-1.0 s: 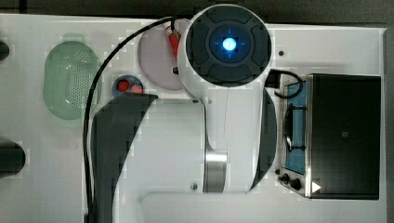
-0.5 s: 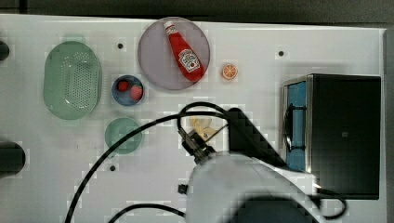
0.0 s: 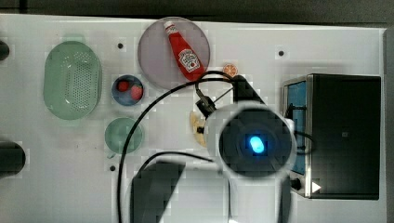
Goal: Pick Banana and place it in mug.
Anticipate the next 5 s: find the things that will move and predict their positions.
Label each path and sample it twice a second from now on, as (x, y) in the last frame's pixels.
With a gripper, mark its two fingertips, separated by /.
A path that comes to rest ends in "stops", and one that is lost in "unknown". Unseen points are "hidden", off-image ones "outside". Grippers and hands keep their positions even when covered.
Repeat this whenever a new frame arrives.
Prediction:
peeled yellow banana: (203, 128) (203, 128) hidden hidden hidden hidden hidden hidden hidden (105, 160) (100, 152)
gripper: (234, 145)/(209, 113) (218, 153)/(196, 134) (215, 137)/(191, 122) (216, 139)/(195, 125) (210, 137)/(198, 129) (212, 130)/(201, 123) (218, 139)/(205, 131) (220, 138)/(203, 127) (166, 148)/(150, 136) (105, 156)/(92, 145) (99, 151)/(87, 140)

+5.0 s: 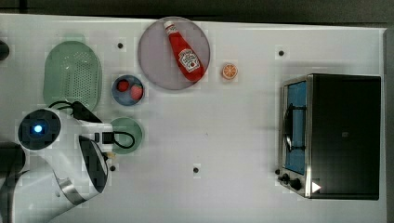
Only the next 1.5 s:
peeled yellow banana: (100, 152) hidden hidden (123, 135)
gripper: (99, 152)/(88, 141) (117, 147)/(107, 136) (126, 151)/(108, 132) (122, 148)/(101, 126)

